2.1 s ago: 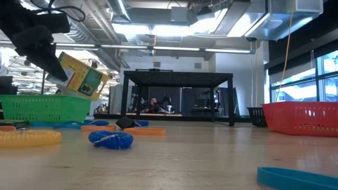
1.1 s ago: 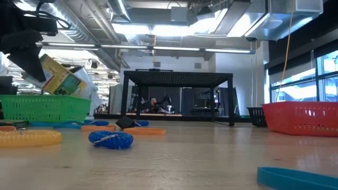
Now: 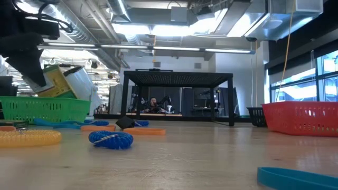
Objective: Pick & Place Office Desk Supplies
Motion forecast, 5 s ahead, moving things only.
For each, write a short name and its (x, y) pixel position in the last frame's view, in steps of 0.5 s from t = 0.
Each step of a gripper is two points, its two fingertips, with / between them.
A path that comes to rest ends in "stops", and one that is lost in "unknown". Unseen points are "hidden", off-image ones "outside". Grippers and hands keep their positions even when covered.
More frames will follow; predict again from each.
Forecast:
yellow and green crayon box: (50, 86) (44, 92) (41, 97) (41, 97) (46, 97) (43, 99) (44, 98) (46, 97) (44, 98) stops
green plastic basket: (44, 110) (44, 110) (44, 110) (44, 110) (45, 110) (46, 110) (48, 110) stops
robot's left gripper: (42, 84)/(44, 85) (36, 77)/(35, 76) (56, 57)/(55, 51) (31, 87)/(32, 84) (50, 89)/(53, 87) (44, 92)/(46, 90) (39, 101)/(40, 101) (43, 100)/(45, 102) (35, 102)/(37, 105) (31, 103)/(26, 104) (48, 109)/(45, 114)

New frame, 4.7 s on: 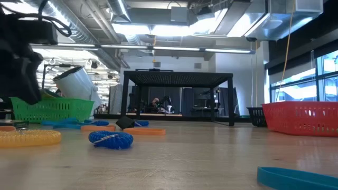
blue rubber wristband: (60, 122) (61, 122) (64, 116) (70, 101) (76, 85) (80, 76) hidden hidden hidden hidden hidden
robot's left gripper: (41, 100)/(36, 103) (49, 113)/(48, 119) (41, 123)/(45, 128) (44, 126)/(45, 126) (63, 98)/(63, 98) (85, 58)/(85, 58) (104, 2)/(104, 2) outside outside outside outside

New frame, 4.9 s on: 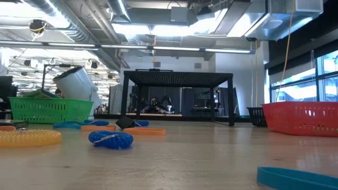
blue rubber wristband: hidden hidden (275, 92) (280, 102) hidden hidden hidden hidden hidden hidden hidden
orange rubber wristband: (5, 129) (5, 129) (5, 129) (5, 129) (5, 129) (5, 129) (5, 129) (5, 129) (16, 112) (43, 70) (69, 28)
robot's left gripper: outside outside outside outside outside (106, 28)/(104, 13) (9, 100)/outside outside outside outside (69, 43)/(68, 43)
robot's right gripper: outside (197, 12)/(197, 12) (263, 74)/(263, 74) (280, 98)/(281, 97) (273, 103)/(280, 98) (271, 105)/(279, 99) (237, 69)/(245, 70) (206, 28)/(211, 36) outside/(197, 10) (182, 10)/(188, 20) outside

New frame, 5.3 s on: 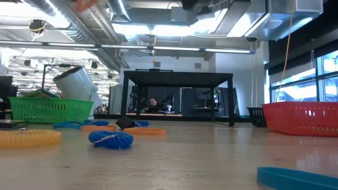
orange rubber wristband: (86, 3) hidden hidden hidden hidden (183, 15) (218, 23) (252, 58) hidden hidden hidden
robot's left gripper: outside outside outside outside outside outside (144, 1)/outside (142, 4)/outside (137, 5)/outside (137, 5)/outside (121, 26)/(119, 14)
robot's right gripper: outside outside outside outside outside (179, 19)/(179, 19) (217, 36)/(217, 36) (250, 70)/(250, 70) (267, 104)/(267, 104) (264, 107)/(268, 107) (260, 105)/(270, 105)

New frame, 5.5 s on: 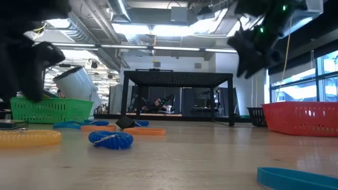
yellow coil keychain: (28, 138) (31, 132) (42, 119) (57, 106) hidden hidden hidden hidden (209, 52) (260, 77) (292, 95)
robot's left gripper: (37, 102)/(11, 98) (21, 153)/outside (15, 144)/(11, 145) (65, 84)/(63, 83) outside outside outside outside (127, 35)/(130, 25) (109, 57)/(111, 49) (103, 56)/(104, 48)
robot's right gripper: (237, 78)/(245, 79) (213, 41)/(220, 46) (202, 46)/(209, 50) (181, 29)/(186, 36) outside outside outside outside (187, 40)/(187, 42) (259, 84)/(259, 84) (289, 97)/(290, 97)

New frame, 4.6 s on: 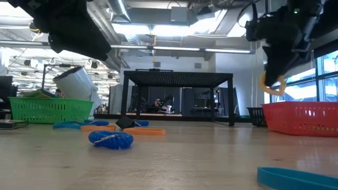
yellow coil keychain: (273, 84) (297, 98) hidden hidden hidden hidden hidden hidden hidden hidden hidden
robot's left gripper: (107, 58)/(109, 51) (101, 55)/(102, 47) (65, 57)/(55, 42) outside outside outside outside outside outside outside outside
robot's right gripper: (266, 86)/(267, 86) (292, 101)/(293, 101) (290, 104)/(294, 104) (282, 102)/(291, 103) (279, 102)/(288, 103) (277, 101)/(286, 102) (276, 101)/(285, 102) (275, 100)/(284, 102) (247, 66)/(255, 71) (245, 64)/(253, 70) (245, 64)/(253, 70)

